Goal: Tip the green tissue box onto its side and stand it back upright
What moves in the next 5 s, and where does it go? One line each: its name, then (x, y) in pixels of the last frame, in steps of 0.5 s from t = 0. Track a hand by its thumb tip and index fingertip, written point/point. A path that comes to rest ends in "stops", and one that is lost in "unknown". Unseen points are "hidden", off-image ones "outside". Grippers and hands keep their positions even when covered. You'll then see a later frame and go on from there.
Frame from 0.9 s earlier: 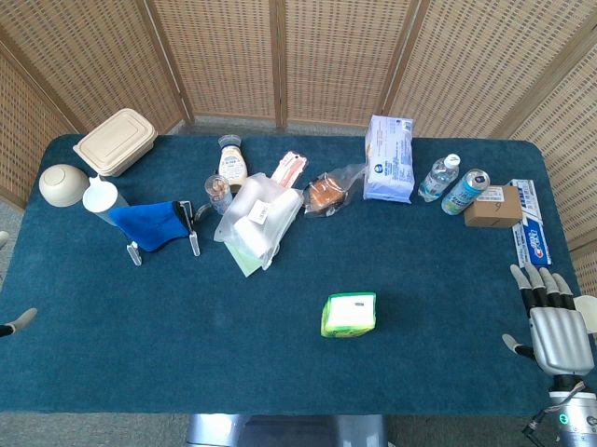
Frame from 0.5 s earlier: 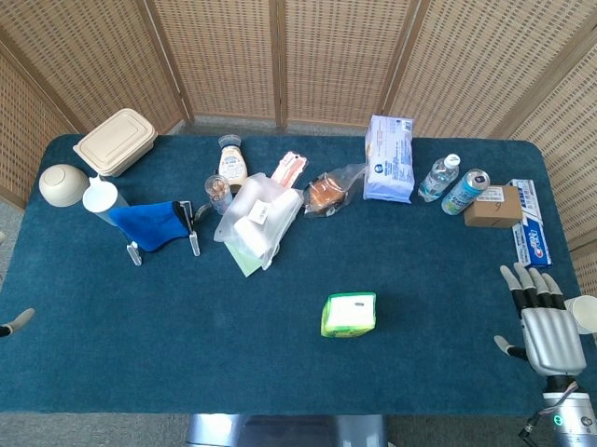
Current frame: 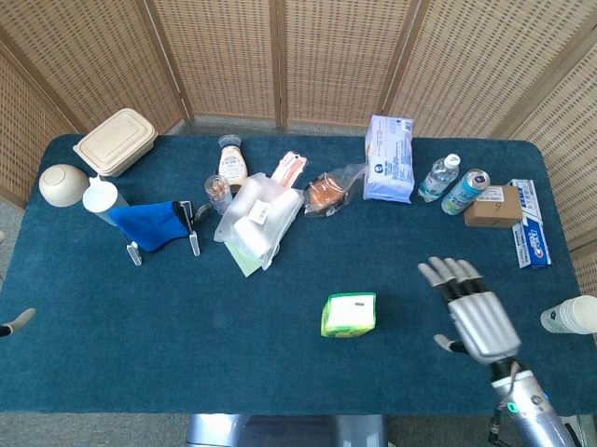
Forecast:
green tissue box: (349, 315) (349, 315) (348, 315) (345, 318) (332, 306) (316, 293) (320, 293) (336, 298) (356, 303) stops
left robot hand: (35, 310)/(4, 235) (33, 309)/(0, 234) (33, 307)/(0, 233) (32, 308)/(0, 233) (36, 310)/(6, 234) (42, 311)/(14, 236) (44, 311)/(17, 236) (43, 312)/(16, 237) (41, 313)/(13, 237) (38, 313)/(8, 236) (36, 311)/(7, 235)
right robot hand: (436, 337)/(420, 265) (376, 346)/(339, 284) (346, 341)/(308, 287) (337, 338)/(311, 301) (328, 325)/(308, 296) (320, 308)/(304, 279) (327, 305)/(312, 275) (346, 312)/(321, 272) (364, 322)/(333, 276) (356, 337)/(322, 278) (340, 327)/(310, 275)

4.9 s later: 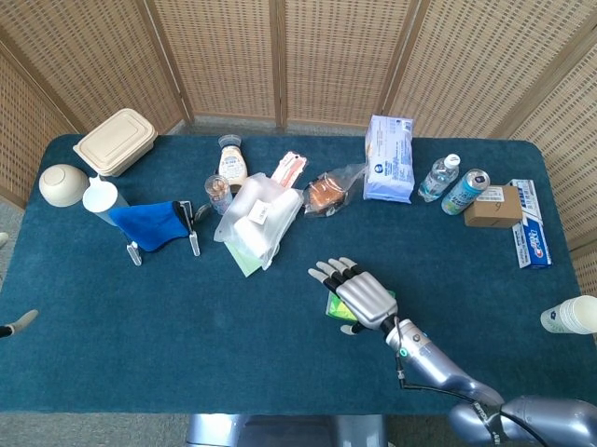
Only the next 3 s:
green tissue box: (360, 305) (350, 309) (336, 310) (309, 303) (317, 305) (330, 308) (339, 316)
right robot hand: (342, 329)/(310, 271) (333, 322)/(310, 292) (322, 314)/(308, 306) (305, 303)/(301, 293) (318, 307)/(313, 296) (341, 317)/(320, 286) (360, 334)/(333, 282)

